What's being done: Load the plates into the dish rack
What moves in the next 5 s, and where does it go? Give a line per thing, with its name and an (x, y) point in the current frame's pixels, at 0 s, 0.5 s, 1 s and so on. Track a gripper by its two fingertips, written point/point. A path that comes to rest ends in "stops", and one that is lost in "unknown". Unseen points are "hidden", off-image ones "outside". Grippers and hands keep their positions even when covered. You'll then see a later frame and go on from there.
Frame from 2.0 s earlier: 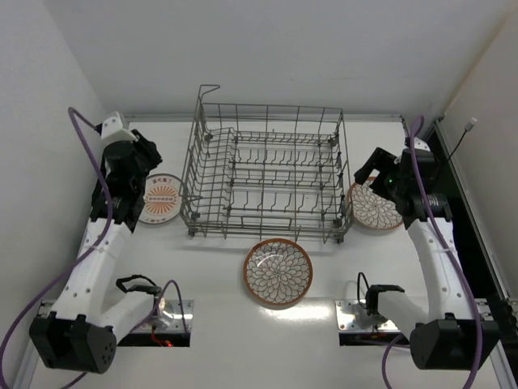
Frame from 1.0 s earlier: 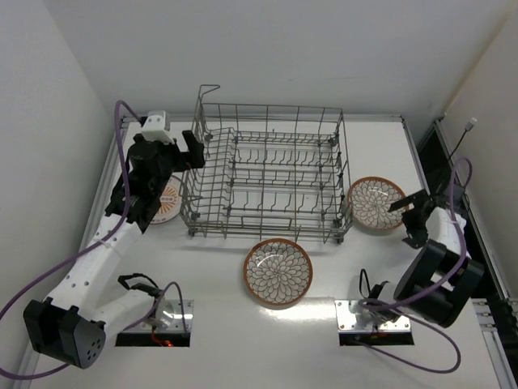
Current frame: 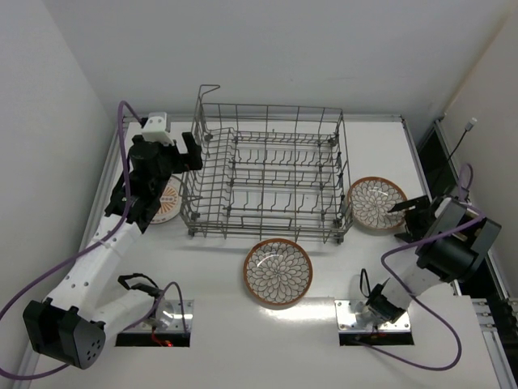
brown-rimmed floral plate: (377, 203) (379, 195) (396, 173) (396, 145) (364, 140) (353, 135) (330, 137) (332, 136) (330, 136) (332, 143) (338, 156)
robot's left gripper: (169, 147)/(199, 147) (167, 148)/(198, 147) (166, 149)/(197, 148) (181, 150)/(212, 150) (180, 158)/(213, 160) (153, 186)/(186, 183) (165, 187)/(198, 185) stops
robot's right gripper: (390, 213)/(396, 232) (393, 212)/(393, 213) (412, 192)/(412, 193) (416, 165)/(416, 165) (391, 147)/(391, 147) (379, 132)/(379, 132) (353, 127)/(353, 127) (355, 122)/(355, 122) (346, 123)/(346, 123) (351, 128)/(351, 128) (356, 140)/(357, 140)

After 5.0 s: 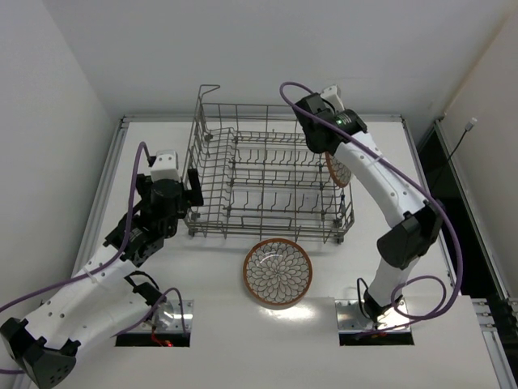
brown-rimmed floral plate: (338, 157) (327, 133) (325, 131) (326, 128) (343, 144) (333, 171) (330, 185) (325, 193) (326, 189) (332, 169) (325, 176)
robot's right gripper: (356, 141)/(356, 141) (347, 116)/(347, 116) (343, 115)/(344, 115) (344, 112)/(344, 112) (373, 127)/(373, 127) (350, 154)/(350, 154) (348, 166)/(348, 166) (340, 177)/(340, 177) (342, 170)/(342, 170) (349, 153)/(350, 153) (340, 161)/(341, 161)

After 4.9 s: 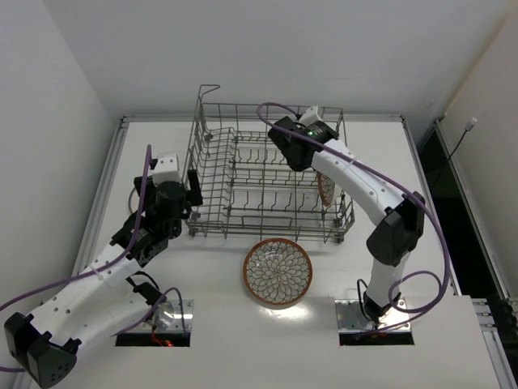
brown-rimmed floral plate: (278, 271) (278, 271) (278, 271) (278, 271) (278, 271) (278, 271) (278, 271) (282, 272) (303, 275) (323, 256) (345, 192)
robot's right gripper: (343, 159)/(343, 159) (337, 170)/(337, 170) (333, 185)/(356, 176) (347, 164)/(383, 165) (322, 247)/(343, 249) (309, 273)/(326, 279) (301, 269)/(313, 274) (309, 276)/(309, 276) (336, 281)/(336, 281) (353, 259)/(353, 259) (384, 191)/(384, 191)

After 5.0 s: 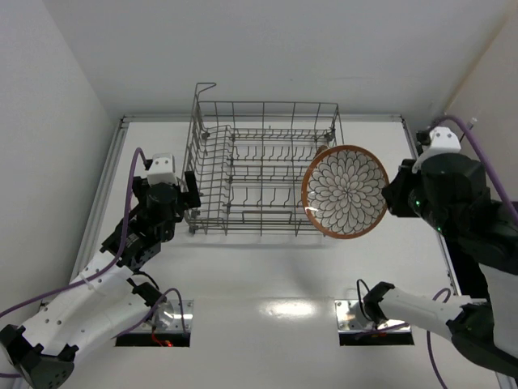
brown-rimmed floral plate: (345, 191) (323, 163) (328, 160) (316, 163) (316, 164) (310, 168) (308, 172) (309, 178) stops
robot's left gripper: (158, 187)/(191, 184) (158, 187)/(191, 184) (158, 187)/(191, 184) (156, 186)/(190, 183) (156, 186)/(189, 183) (155, 187)/(189, 183) (155, 187)/(189, 183) (155, 187)/(189, 183) (155, 187)/(189, 184) (134, 201)/(166, 192) (120, 182)/(155, 185)
robot's right gripper: (384, 189)/(384, 189) (354, 148)/(354, 148) (351, 140)/(351, 140) (332, 142)/(332, 142) (325, 143)/(325, 143) (316, 151)/(316, 151) (312, 162)/(312, 161) (309, 170)/(321, 160) (316, 149)/(346, 140) (338, 173)/(374, 168) (337, 191)/(372, 182)

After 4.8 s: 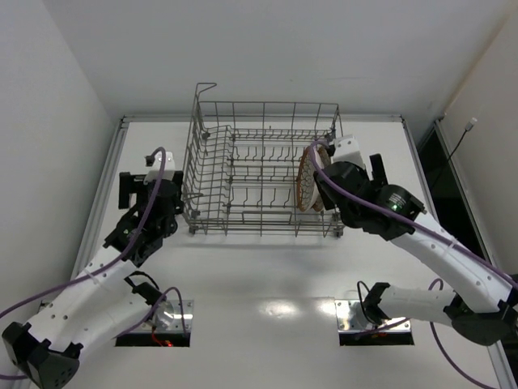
white plate with orange sunburst: (157, 199) (157, 199) (157, 199) (157, 199) (158, 199) (159, 196) (160, 187) (161, 178) (162, 174) stops
robot's left gripper: (127, 185)/(161, 184) (124, 169)/(159, 173) (126, 188)/(159, 185) (150, 207)/(174, 201) (152, 213)/(177, 204) (156, 227)/(181, 221) (155, 225)/(181, 220) (157, 199)/(181, 193) (152, 197)/(177, 195) (157, 185)/(177, 189) (162, 190)/(179, 196)
robot's right gripper: (336, 188)/(371, 180) (338, 194)/(372, 184) (337, 198)/(372, 188) (337, 200)/(371, 189) (334, 200)/(368, 190) (333, 202)/(367, 190) (334, 202)/(367, 190) (332, 203)/(365, 191) (328, 205)/(360, 192) (327, 206)/(358, 193) (325, 209)/(356, 194)

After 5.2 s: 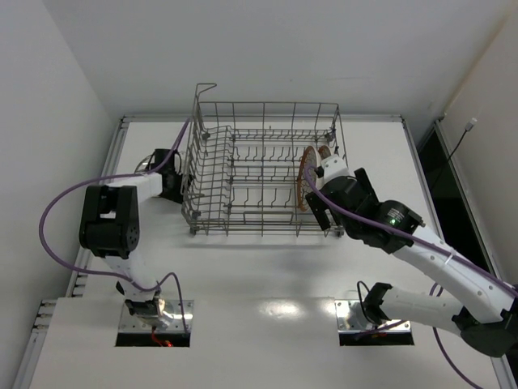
white plate with orange sunburst: (158, 174) (148, 172) (143, 178) (145, 177) (150, 168) (147, 140) (157, 108) (229, 114) (279, 134) (297, 150) (301, 157)
robot's left gripper: (164, 193)/(180, 199) (169, 185)/(172, 187) (167, 183)/(169, 184) (167, 172)/(167, 172) (169, 162)/(169, 162) (158, 130)/(158, 130) (155, 86)/(155, 86) (225, 91)/(225, 91) (278, 121)/(278, 121) (296, 136)/(296, 136) (301, 137)/(301, 137)
robot's right gripper: (325, 209)/(355, 194) (323, 210)/(354, 195) (323, 210)/(353, 195) (321, 211)/(351, 196) (321, 211)/(351, 196) (320, 212)/(350, 196) (323, 214)/(353, 199) (334, 207)/(368, 198) (348, 194)/(385, 190) (354, 211)/(390, 206) (361, 214)/(396, 211)

